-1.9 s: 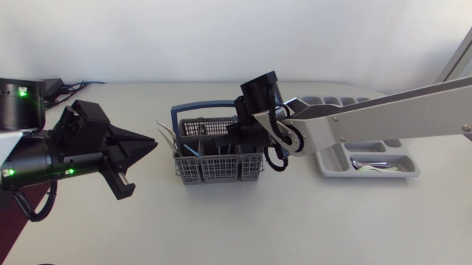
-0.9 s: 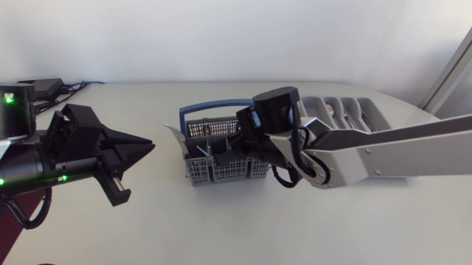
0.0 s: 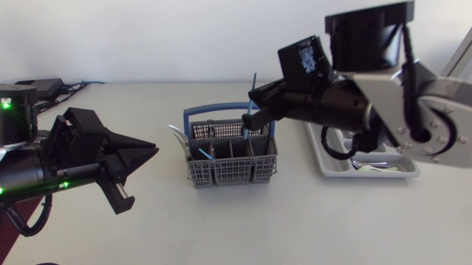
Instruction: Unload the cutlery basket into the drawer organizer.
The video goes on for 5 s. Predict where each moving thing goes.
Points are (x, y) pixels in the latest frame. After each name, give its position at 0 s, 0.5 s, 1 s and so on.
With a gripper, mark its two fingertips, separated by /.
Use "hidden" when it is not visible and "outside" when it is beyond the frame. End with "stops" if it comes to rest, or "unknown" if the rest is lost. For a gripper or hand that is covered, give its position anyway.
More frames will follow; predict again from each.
blue straw: (250, 107) (314, 102) (350, 121) (333, 135) (327, 142) (327, 142) (327, 142) hidden hidden hidden (327, 141)
blue straw: (211, 158) (211, 158) (211, 158) (211, 158) (211, 158) (211, 158) (211, 158) (211, 158) (211, 158) (211, 158) (220, 123)
robot's left gripper: (155, 148)/(159, 152) (158, 149)/(162, 154) (162, 152)/(165, 156) (162, 152)/(165, 156) (162, 150)/(165, 155) (158, 145)/(161, 150) (158, 145)/(162, 150) (162, 148)/(166, 153) (167, 150)/(171, 156) stops
robot's right gripper: (250, 95)/(250, 95) (316, 90)/(316, 90) (350, 108)/(350, 108) (333, 124)/(333, 124) (320, 127)/(320, 127) (321, 113)/(331, 111) (271, 127)/(286, 116) (222, 165)/(235, 147) (204, 162)/(216, 143) (203, 153)/(206, 149) (204, 135)/(204, 134)

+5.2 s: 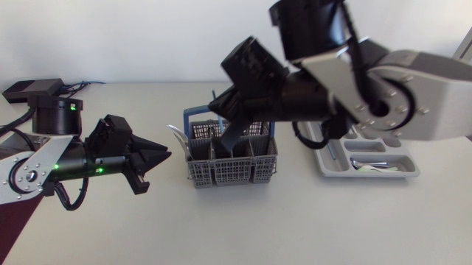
blue straw: (220, 123) (313, 96) (336, 126) (328, 138) (324, 150) stops
metal table knife: (187, 150) (187, 150) (187, 150) (187, 150) (187, 150) (188, 150) (189, 151) (189, 151) (193, 144) (180, 116) (154, 86)
robot's left gripper: (168, 150)/(172, 155) (170, 146)/(174, 152) (173, 145)/(177, 153) (175, 152)/(179, 160) (178, 151)/(181, 161) (188, 151)/(190, 161) (193, 154)/(194, 162) (195, 152)/(196, 154) (197, 144)/(197, 144) (189, 116)/(189, 116) (159, 77)/(159, 77)
robot's right gripper: (211, 106)/(211, 106) (309, 80)/(310, 79) (332, 108)/(333, 108) (322, 123)/(322, 123) (312, 135)/(319, 134) (310, 132)/(325, 130) (311, 135)/(332, 132) (308, 142)/(329, 138) (303, 139)/(325, 133) (296, 139)/(318, 129) (289, 133)/(314, 115)

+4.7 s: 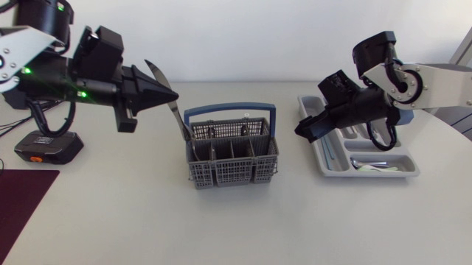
metal table knife: (171, 102) (142, 74) (168, 106) (183, 128) (188, 131) (203, 135) (228, 143) (281, 130) (354, 103) (384, 99) (383, 109)
robot's left gripper: (178, 98)/(178, 98) (153, 74)/(153, 74) (181, 107)/(181, 107) (195, 131)/(195, 131) (202, 130)/(202, 130) (202, 132)/(202, 132) (195, 88)/(200, 103) (155, 57)/(169, 68) (150, 86)/(165, 99) (150, 99)/(164, 114) (150, 101)/(164, 116)
robot's right gripper: (294, 134)/(318, 121) (276, 146)/(298, 121) (242, 183)/(257, 147) (217, 197)/(231, 158) (204, 199)/(212, 175) (206, 186)/(207, 182) (223, 203)/(223, 201) (302, 156)/(303, 155) (362, 129)/(363, 128) (379, 126)/(380, 126) (379, 137)/(380, 137)

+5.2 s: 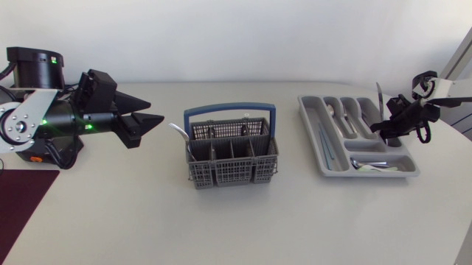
gray cutlery basket with blue handle: (232, 149) (232, 149) (232, 149) (232, 149) (232, 149) (231, 148) (227, 143) (223, 139) stops
metal table knife: (382, 113) (375, 125) (375, 125) (375, 125) hidden hidden hidden hidden hidden hidden hidden
metal fork: (189, 146) (189, 146) (189, 146) (189, 146) (189, 146) (189, 146) (190, 145) (191, 144) (194, 140) (198, 134) (186, 114)
robot's left gripper: (151, 105)/(165, 120) (152, 111)/(165, 128) (154, 118)/(165, 139) (162, 113)/(168, 137) (170, 116)/(170, 139) (177, 123)/(176, 135) (178, 130)/(178, 131) (174, 123)/(174, 123) (179, 108)/(179, 108) (184, 109)/(184, 109) (169, 79)/(169, 79)
robot's right gripper: (380, 140)/(381, 140) (376, 140)/(383, 140) (370, 130)/(390, 128) (345, 129)/(367, 122) (321, 135)/(342, 122) (301, 152)/(321, 135) (297, 156)/(316, 138) (291, 165)/(309, 145) (283, 179)/(300, 156) (278, 178)/(295, 152) (273, 179)/(290, 150)

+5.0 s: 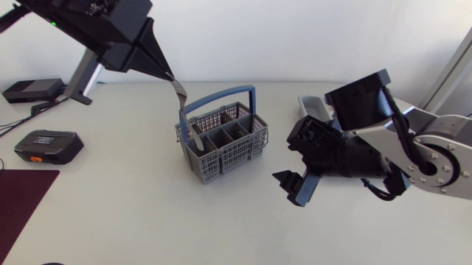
metal fork: (186, 114) (218, 151) (251, 157) (268, 157) (285, 158) (287, 158) (289, 158) (314, 143) (348, 122) (358, 111) (358, 112)
robot's left gripper: (169, 79)/(169, 79) (197, 113)/(197, 113) (229, 124)/(229, 124) (248, 130)/(248, 130) (258, 130)/(258, 130) (262, 132)/(262, 132) (259, 130)/(266, 134) (241, 88)/(264, 97) (211, 86)/(237, 106) (181, 87)/(208, 108) (172, 94)/(199, 115)
robot's right gripper: (273, 179)/(290, 150) (267, 173)/(288, 140) (265, 174)/(284, 144) (269, 163)/(285, 141) (273, 156)/(285, 142) (275, 151)/(277, 148) (277, 150)/(278, 149) (299, 149)/(300, 148) (341, 114)/(342, 114) (354, 109)/(355, 108) (351, 114)/(352, 114)

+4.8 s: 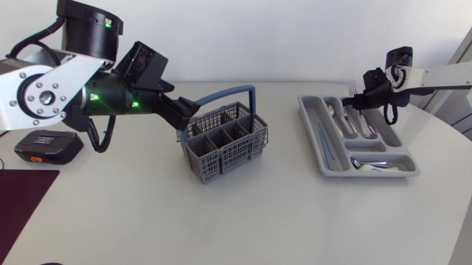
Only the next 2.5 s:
metal fork: (359, 110) (357, 116) (353, 120) (350, 124) stops
robot's left gripper: (174, 88)/(201, 109) (164, 96)/(191, 116) (146, 109)/(174, 126) (153, 133)/(172, 144) (175, 140)/(179, 142) (175, 138)/(178, 140)
robot's right gripper: (353, 108)/(354, 108) (352, 120)/(353, 120) (340, 113)/(355, 112) (288, 113)/(298, 110) (266, 123)/(267, 123) (260, 139)/(260, 139)

